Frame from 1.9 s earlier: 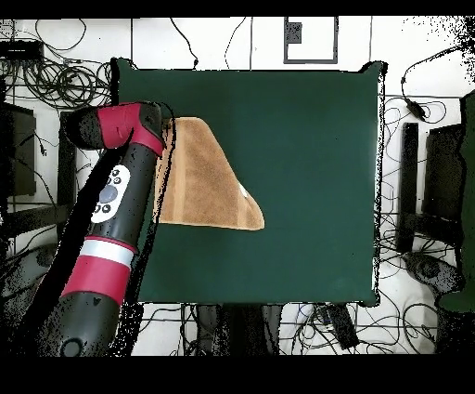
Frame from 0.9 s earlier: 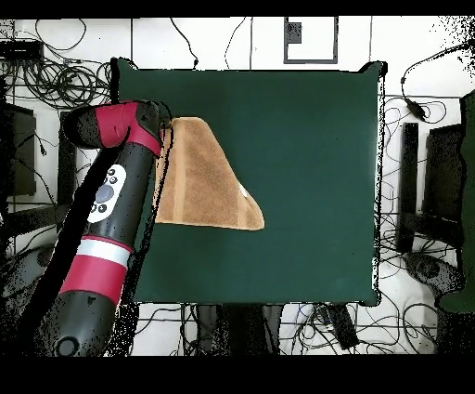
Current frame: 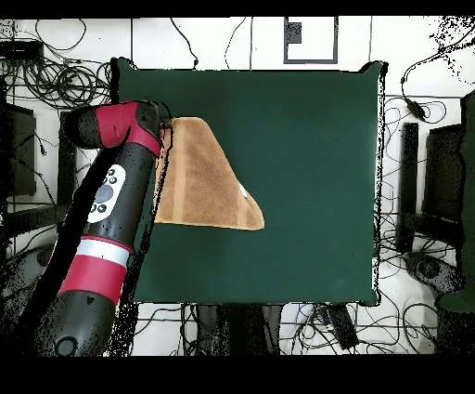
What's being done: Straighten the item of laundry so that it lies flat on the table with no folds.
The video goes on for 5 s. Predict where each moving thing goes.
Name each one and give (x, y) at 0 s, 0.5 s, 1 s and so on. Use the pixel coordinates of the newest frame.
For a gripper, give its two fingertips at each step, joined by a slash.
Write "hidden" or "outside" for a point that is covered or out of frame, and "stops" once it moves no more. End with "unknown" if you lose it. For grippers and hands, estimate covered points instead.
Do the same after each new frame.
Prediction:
gripper: (173, 120)/(173, 120) (173, 121)/(173, 122) (172, 118)/(176, 132) (172, 119)/(176, 133) (163, 122)/(165, 139) (158, 118)/(161, 139) (168, 124)/(174, 147) (180, 140)/(186, 163) (200, 161)/(205, 182) (223, 184)/(229, 204) (240, 202)/(247, 221)

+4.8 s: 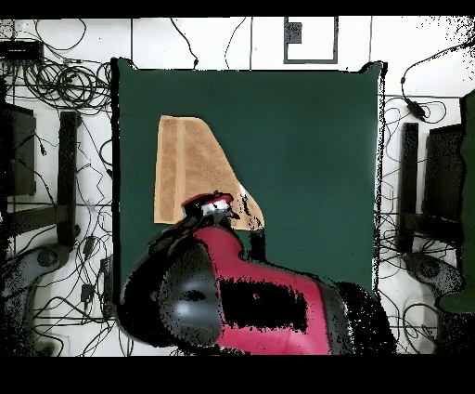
gripper: (235, 197)/(242, 218) (251, 211)/(258, 230) (271, 219)/(282, 236) (302, 214)/(318, 227) (312, 213)/(329, 224) (308, 215)/(324, 223) (293, 217)/(308, 223) (275, 216)/(290, 220) (255, 213)/(270, 216) (247, 210)/(261, 214) (253, 210)/(267, 214)

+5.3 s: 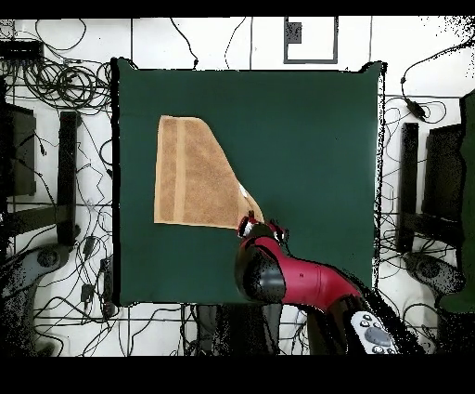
gripper: (257, 213)/(271, 218) (260, 230)/(273, 235) (256, 253)/(269, 258) (268, 251)/(282, 257) (283, 224)/(298, 230) (290, 189)/(307, 196) (293, 169)/(310, 175) (279, 151)/(295, 156) (250, 150)/(265, 151) (234, 150)/(250, 150) (236, 145)/(252, 144)

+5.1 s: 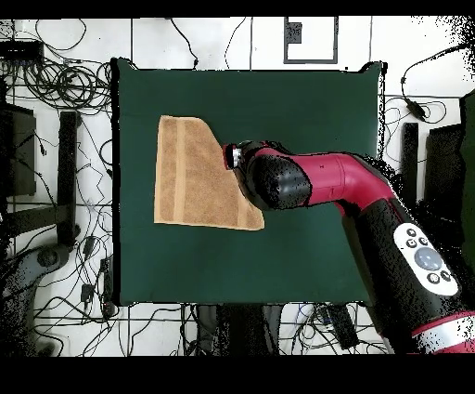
gripper: (236, 145)/(252, 144) (240, 145)/(256, 144) (247, 146)/(263, 146) (249, 146)/(264, 145) (246, 146)/(262, 144) (247, 156)/(263, 154) (262, 168)/(277, 168) (278, 179)/(292, 179) (260, 183)/(274, 181) (248, 193)/(262, 191) (245, 203)/(259, 201)

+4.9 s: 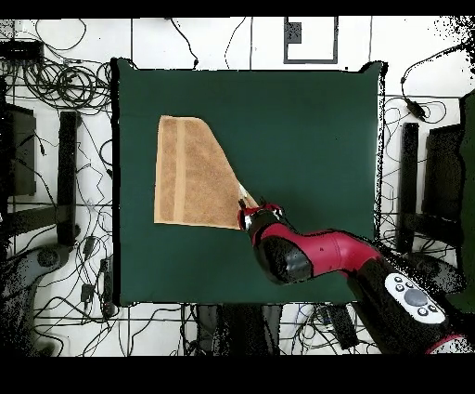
gripper: (245, 201)/(259, 198) (249, 209)/(263, 207) (257, 211)/(271, 209) (258, 213)/(272, 211) (262, 219)/(276, 218) (263, 233)/(277, 232) (263, 237)/(276, 237) (274, 233)/(289, 234) (275, 231)/(289, 233) (276, 215)/(291, 216) (274, 196)/(289, 197)

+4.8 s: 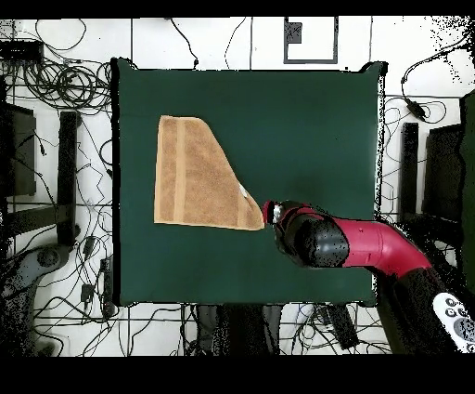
gripper: (275, 205)/(290, 206) (266, 185)/(281, 186) (244, 173)/(258, 173) (218, 172)/(231, 172) (201, 175)/(214, 174) (204, 175)/(217, 174) (223, 168)/(237, 165) (246, 168)/(261, 165) (244, 168)/(258, 166) (242, 164)/(256, 162) (251, 180)/(265, 178)

